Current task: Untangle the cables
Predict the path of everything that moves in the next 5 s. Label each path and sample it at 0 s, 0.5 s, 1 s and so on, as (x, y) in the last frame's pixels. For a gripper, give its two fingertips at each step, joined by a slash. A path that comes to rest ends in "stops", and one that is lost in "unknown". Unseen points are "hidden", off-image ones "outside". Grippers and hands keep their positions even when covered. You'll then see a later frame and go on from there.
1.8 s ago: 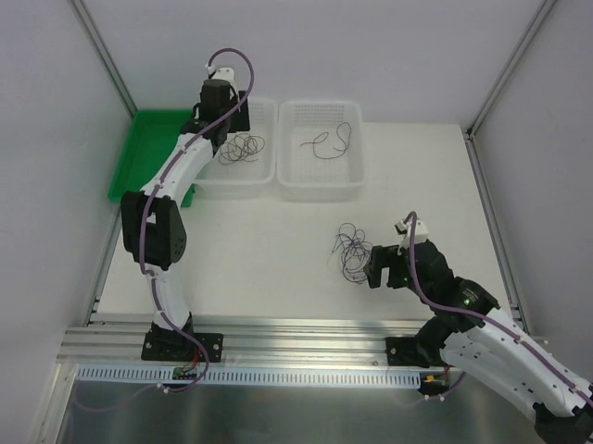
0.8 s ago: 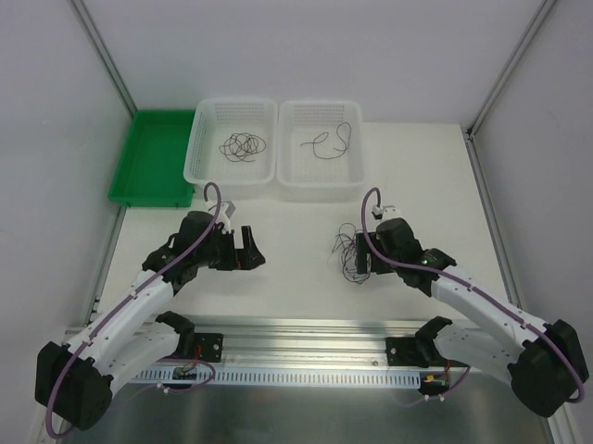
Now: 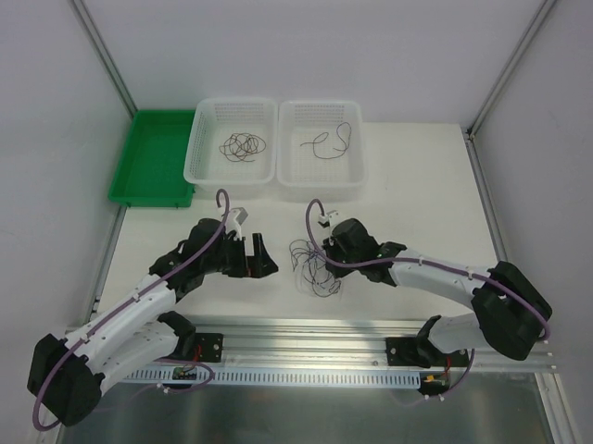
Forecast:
brown cable: (313, 266) (306, 273) (298, 274) (288, 252) (281, 241) (276, 250) (272, 255) (268, 252) (266, 239) (263, 228) (248, 241)
purple cable: (317, 270) (310, 277) (306, 280) (319, 264) (336, 254) (335, 267) (322, 276) (322, 276) (350, 252) (378, 229) (355, 249)
white cable: (312, 273) (305, 280) (302, 284) (318, 271) (336, 265) (332, 276) (318, 279) (318, 279) (344, 256) (371, 233) (349, 256)
robot's left gripper: (253, 265)/(278, 267) (267, 271)/(288, 271) (273, 265)/(274, 265) (234, 241)/(235, 241) (212, 226)/(213, 226) (209, 233)/(210, 233) (212, 234)/(213, 234) (200, 231)/(200, 231) (169, 228)/(170, 228) (165, 229)/(166, 229) (172, 229)/(173, 229)
robot's right gripper: (327, 266)/(327, 266) (310, 275)/(310, 275) (310, 276)/(310, 276) (328, 259)/(328, 259) (350, 247)/(352, 247) (343, 264)/(369, 255) (316, 276)/(342, 262) (331, 270)/(338, 267) (393, 239)/(393, 239) (422, 228)/(422, 228) (398, 233)/(399, 233)

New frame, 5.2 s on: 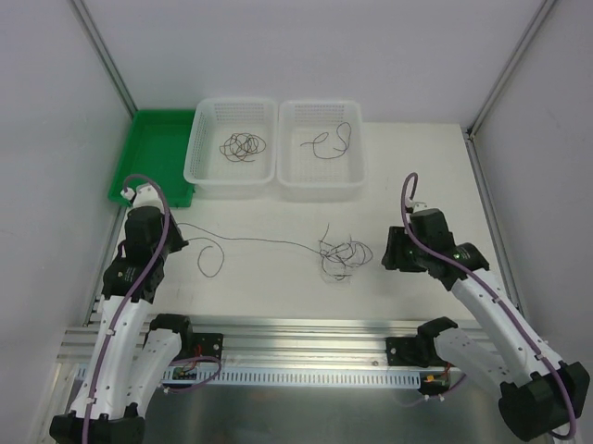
brown cable: (243, 245) (241, 247) (240, 247) (252, 238) (268, 233) (258, 242) (274, 259) (285, 259) stops
purple cable: (346, 256) (339, 255) (336, 255) (369, 231) (400, 223) (382, 256) (359, 277) stops
white cable: (340, 265) (335, 265) (333, 265) (368, 239) (398, 231) (376, 259) (342, 290) stops
robot's left gripper: (177, 229)/(178, 229) (186, 229)/(187, 228) (186, 228)/(186, 228) (179, 230)/(180, 229) (185, 227)/(185, 227) (181, 230)/(183, 230) (217, 241)/(240, 239) (283, 265)/(304, 270) (327, 265)/(344, 269) (342, 267)/(343, 267) (343, 270)/(344, 270)
robot's right gripper: (384, 260)/(400, 261) (344, 259)/(362, 252) (317, 257)/(332, 251) (353, 241)/(353, 241) (406, 216)/(406, 216) (374, 250)/(374, 250) (340, 272)/(353, 265) (361, 263)/(373, 261) (357, 270)/(367, 268) (347, 272)/(355, 270) (346, 272)/(351, 271)

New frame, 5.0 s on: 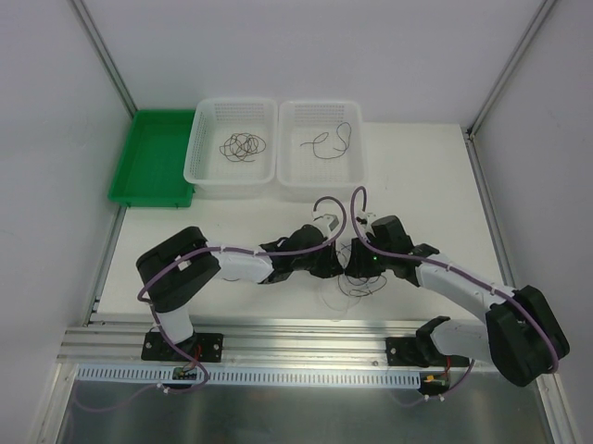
brown cable: (285, 261) (285, 263) (281, 262) (281, 262) (280, 262) (278, 261) (277, 261) (276, 261) (276, 260) (261, 264) (246, 270)
purple cable: (359, 275) (356, 275) (350, 274) (347, 273) (343, 273) (340, 273) (340, 271) (339, 258) (339, 235) (331, 227) (322, 238)
white cable: (340, 289) (337, 293) (329, 296) (325, 295) (321, 295) (318, 294) (317, 291) (327, 280) (366, 252) (372, 243) (342, 261)
robot's left gripper: (343, 270)/(344, 270) (344, 271)/(344, 272) (339, 273)/(340, 273) (329, 269)/(330, 270) (333, 269)/(334, 270) (329, 267)/(329, 267) (330, 265)/(331, 265) (299, 247)/(300, 247) (248, 244)/(248, 243) (224, 250)/(225, 250) (257, 245)/(278, 250)
robot's right gripper: (345, 272)/(352, 271) (344, 274)/(349, 273) (352, 267)/(352, 267) (350, 264)/(354, 263) (332, 268)/(340, 264) (333, 272)/(337, 269) (324, 278)/(329, 273) (350, 254)/(350, 254) (381, 246)/(381, 246) (383, 225)/(383, 225) (349, 247)/(349, 247)

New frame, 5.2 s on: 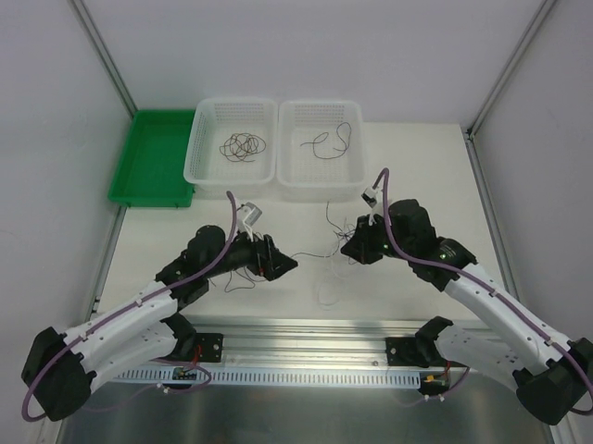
brown cable: (246, 271) (246, 271) (246, 271) (252, 268) (260, 269) (264, 272) (264, 272) (264, 273) (265, 266) (260, 237) (216, 157)
purple cable: (320, 243) (313, 248) (319, 246) (344, 239) (357, 244) (365, 251) (365, 251) (361, 253) (356, 255) (349, 260) (336, 258)
white cable: (334, 268) (322, 276) (329, 272) (363, 262) (387, 261) (397, 264) (381, 263) (361, 261) (353, 262) (342, 266) (345, 269)
robot's left gripper: (279, 249)/(297, 261) (309, 250)/(324, 263) (317, 254)/(317, 254) (285, 239)/(286, 239) (250, 246)/(263, 246) (244, 250)/(268, 253) (265, 253)/(289, 260) (249, 254)/(274, 258) (260, 256)/(262, 256) (249, 201)/(250, 201) (202, 113)/(203, 113)
robot's right gripper: (342, 249)/(343, 249) (331, 254)/(331, 254) (339, 252)/(339, 252) (391, 239)/(391, 239) (421, 232)/(421, 232) (426, 239)/(426, 239) (406, 242)/(406, 242) (401, 244)/(401, 244) (392, 248)/(392, 248) (380, 262)/(381, 262) (374, 273)/(375, 273)

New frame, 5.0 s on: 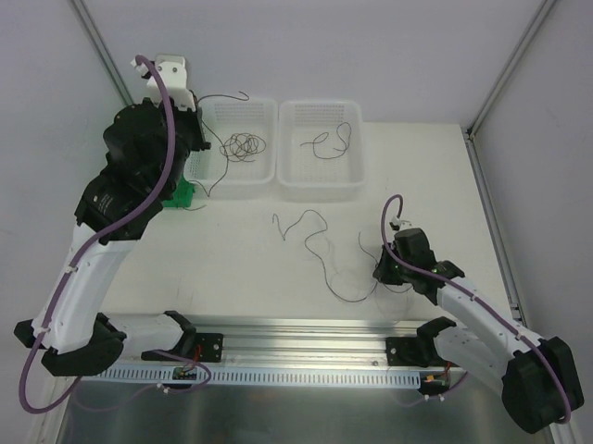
brown cable: (212, 151) (213, 117) (224, 125) (241, 158) stops
purple cable: (335, 258) (334, 258) (332, 258) (330, 258) (330, 258) (330, 256) (330, 257) (320, 255) (312, 257) (311, 267) (308, 267)
white cable: (345, 269) (347, 270) (346, 269) (345, 267) (345, 266) (345, 262) (344, 262) (336, 259) (327, 254) (322, 249) (322, 249)
robot's left gripper: (199, 107)/(200, 107) (190, 55)/(191, 55) (210, 80)/(211, 80) (208, 132)/(239, 129) (269, 215)/(299, 217) (302, 252)/(328, 252) (314, 255)/(323, 254) (284, 255)/(285, 255) (249, 280)/(258, 279) (278, 254)/(308, 258) (315, 252)/(337, 256)
robot's right gripper: (374, 274)/(375, 274) (369, 277)/(372, 277) (368, 278)/(370, 278) (366, 281)/(368, 281) (370, 274)/(371, 274) (370, 273)/(371, 273) (368, 274)/(368, 274) (383, 273)/(383, 273) (371, 260)/(374, 260) (377, 260)/(386, 259) (369, 268)/(388, 268)

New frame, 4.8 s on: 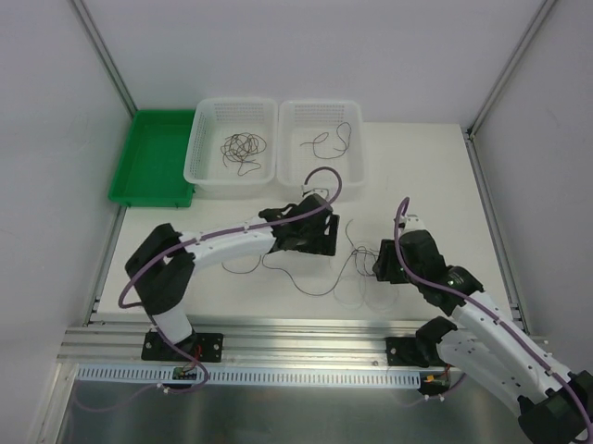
purple cable: (308, 267) (308, 266) (308, 266) (303, 249) (314, 248) (315, 246) stops
white cable: (322, 249) (322, 248) (321, 248) (272, 233) (211, 218) (206, 217) (164, 163) (142, 124) (161, 146) (167, 158) (167, 158)
robot's left gripper: (310, 247)/(335, 251) (328, 254)/(334, 255) (312, 252)/(313, 252) (259, 206)/(260, 206) (199, 179)/(200, 179) (194, 191)/(194, 191) (146, 109)/(147, 109) (123, 92)/(123, 92) (155, 145)/(159, 144) (138, 148)/(166, 136) (194, 159)/(227, 152)
robot's right gripper: (374, 267)/(388, 267) (361, 270)/(379, 270) (361, 268)/(363, 268) (369, 238)/(369, 238) (390, 251)/(390, 251) (384, 257)/(393, 256) (360, 270)/(388, 266) (360, 276)/(386, 269) (362, 279)/(389, 272) (367, 274)/(397, 271) (386, 260)/(410, 264)

